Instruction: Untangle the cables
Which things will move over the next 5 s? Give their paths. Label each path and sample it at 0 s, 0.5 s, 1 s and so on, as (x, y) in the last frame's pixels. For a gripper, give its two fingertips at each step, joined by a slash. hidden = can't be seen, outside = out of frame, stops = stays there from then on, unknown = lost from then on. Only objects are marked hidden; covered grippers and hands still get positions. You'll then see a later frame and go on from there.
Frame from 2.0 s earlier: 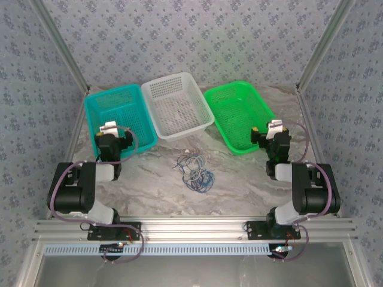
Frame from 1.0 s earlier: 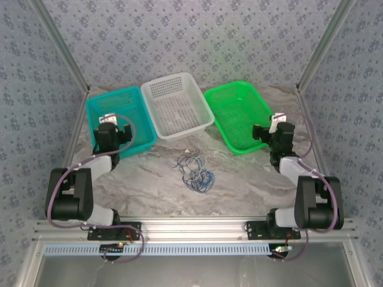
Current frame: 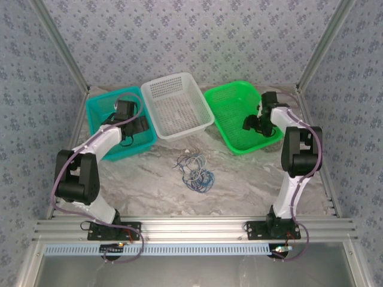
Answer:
teal basket: (121, 123) (134, 129) (137, 131) (138, 131) (136, 133) (133, 135) stops
white basket: (177, 106) (186, 105) (188, 105) (188, 105) (189, 108) (190, 111) stops
green basket: (243, 117) (256, 125) (259, 127) stops
robot's left gripper: (125, 129)/(143, 124) (142, 128)/(157, 126) (148, 136)/(163, 138) (126, 137)/(143, 136) (116, 145)/(132, 141) (117, 133)/(133, 129) (124, 125)/(142, 123) (174, 151)/(188, 163) (188, 165)/(193, 177) (194, 168)/(197, 178) (199, 163)/(199, 163)
robot's right gripper: (246, 128)/(259, 133) (258, 142)/(270, 150) (252, 139)/(265, 147) (223, 110)/(238, 111) (197, 122)/(208, 121) (183, 136)/(193, 135) (179, 136)/(191, 135) (213, 145)/(226, 145) (226, 152)/(239, 153) (229, 158)/(243, 159) (224, 163)/(238, 164)

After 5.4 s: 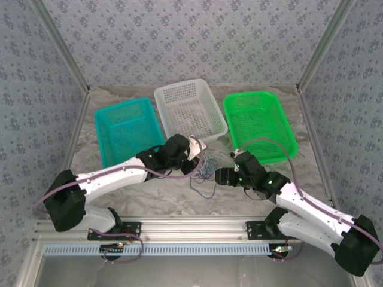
short blue cable: (202, 188) (202, 188) (201, 188) (212, 185) (227, 174) (228, 154) (209, 127) (192, 119) (193, 125) stops
robot's left gripper: (198, 158)/(198, 158) (192, 153)/(192, 153) (191, 152)/(191, 152) (186, 153)/(186, 153) (186, 162)/(186, 162) (189, 164)/(191, 165) (178, 162)/(190, 167) (168, 158)/(184, 166) (163, 160)/(180, 167) (172, 168)/(185, 176) (179, 167)/(190, 173)
robot's right gripper: (217, 174)/(231, 174) (215, 184)/(228, 183) (209, 191)/(220, 190) (223, 182)/(224, 182) (250, 172)/(250, 172) (255, 157)/(255, 157) (227, 126)/(228, 126) (208, 118)/(208, 118) (197, 116)/(211, 119) (214, 150)/(223, 150) (199, 170)/(209, 168)

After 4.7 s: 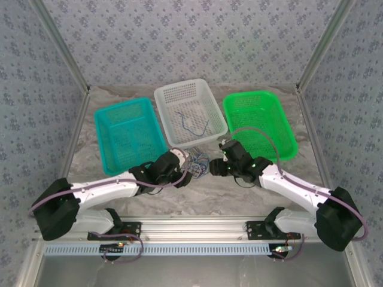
white cable: (194, 163) (194, 163) (197, 161) (207, 157) (216, 155) (211, 158) (211, 158) (215, 158) (221, 157) (231, 150) (239, 139)
white cable: (190, 160) (190, 160) (191, 161) (197, 162) (201, 164) stops
thin black cable: (188, 161) (188, 161) (188, 163) (188, 169) (188, 174) stops
robot's left gripper: (179, 168)/(189, 174) (178, 166)/(189, 172) (173, 166)/(185, 172) (176, 164)/(188, 170) (178, 152)/(191, 160) (198, 148)/(209, 160) (204, 148)/(213, 158) (204, 140)/(214, 148) (205, 146)/(215, 152) (201, 152)/(210, 157) (197, 156)/(207, 161)
robot's right gripper: (212, 166)/(222, 165) (197, 171)/(204, 170) (205, 161)/(206, 161) (220, 146)/(220, 145) (229, 145)/(229, 145) (215, 153)/(216, 153) (211, 156)/(212, 156) (210, 161)/(210, 161) (225, 152)/(226, 152) (244, 145)/(245, 145) (259, 129)/(259, 129)

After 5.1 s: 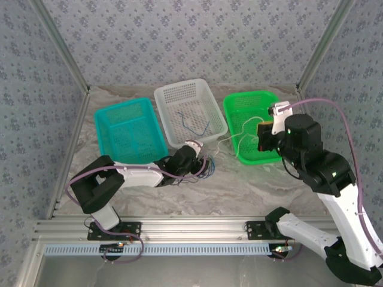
white cable: (241, 137) (256, 126) (269, 116) (265, 117) (259, 138) (256, 149) stops
white cable: (202, 165) (202, 166) (201, 167) (202, 168) (202, 169) (202, 169) (202, 169) (203, 169) (203, 169) (206, 164) (210, 153)
robot's left gripper: (197, 157)/(206, 161) (198, 161)/(199, 162) (196, 163)/(196, 163) (196, 165)/(196, 165) (198, 164)/(198, 164) (198, 163)/(198, 163) (199, 162)/(199, 162) (198, 162)/(198, 162) (197, 162)/(197, 162) (191, 162)/(198, 165) (184, 158)/(197, 163)
robot's right gripper: (261, 125)/(261, 125) (266, 112)/(266, 112) (283, 104)/(284, 104) (279, 99)/(280, 100) (265, 127)/(266, 127) (250, 129)/(265, 131) (213, 160)/(225, 159) (206, 165)/(214, 165) (203, 167)/(208, 167) (209, 164)/(209, 164) (217, 146)/(217, 146)

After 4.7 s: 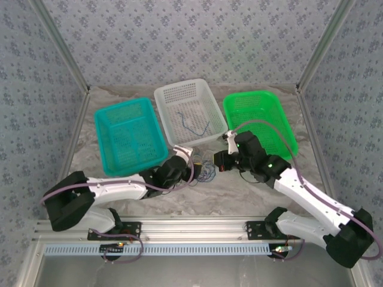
white cable: (207, 161) (212, 148) (212, 143) (213, 143) (214, 145) (218, 145) (220, 150) (210, 155) (214, 150) (215, 145) (214, 146)
robot's left gripper: (187, 159)/(199, 164) (181, 158)/(194, 164) (182, 152)/(196, 160) (189, 146)/(202, 160) (201, 138)/(211, 152) (211, 150)/(211, 150) (202, 154)/(202, 154) (196, 146)/(196, 146) (201, 140)/(201, 140) (205, 137)/(205, 137) (205, 142)/(205, 142)
robot's right gripper: (213, 158)/(214, 158) (221, 136)/(222, 136) (220, 128)/(220, 128) (219, 132)/(219, 132) (217, 138)/(218, 137) (232, 130)/(232, 130) (246, 137)/(247, 138) (238, 150)/(245, 153) (237, 155)/(249, 154) (217, 172)/(228, 164) (204, 166)/(216, 158)

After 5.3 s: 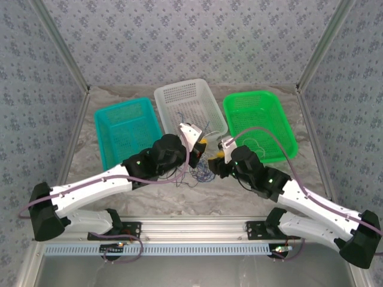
white cable: (212, 146) (213, 147) (209, 147) (205, 143) (210, 146) (216, 151) (219, 156) (218, 158) (218, 160) (221, 152) (220, 149)
robot's left gripper: (205, 141)/(205, 141) (204, 140)/(204, 140) (199, 146)/(199, 146) (196, 129)/(196, 129) (201, 129)/(201, 129) (207, 138)/(207, 138) (211, 145)/(211, 145) (202, 143)/(205, 145) (191, 143)/(201, 147) (204, 139)/(213, 136) (217, 140)/(223, 132)
robot's right gripper: (209, 159)/(217, 155) (221, 155)/(222, 155) (223, 166)/(224, 166) (229, 178)/(240, 181) (232, 167)/(246, 168) (236, 151)/(253, 147) (221, 150)/(234, 144) (228, 151)/(229, 151) (229, 152)/(230, 152) (232, 140)/(233, 140) (229, 138)/(230, 138)

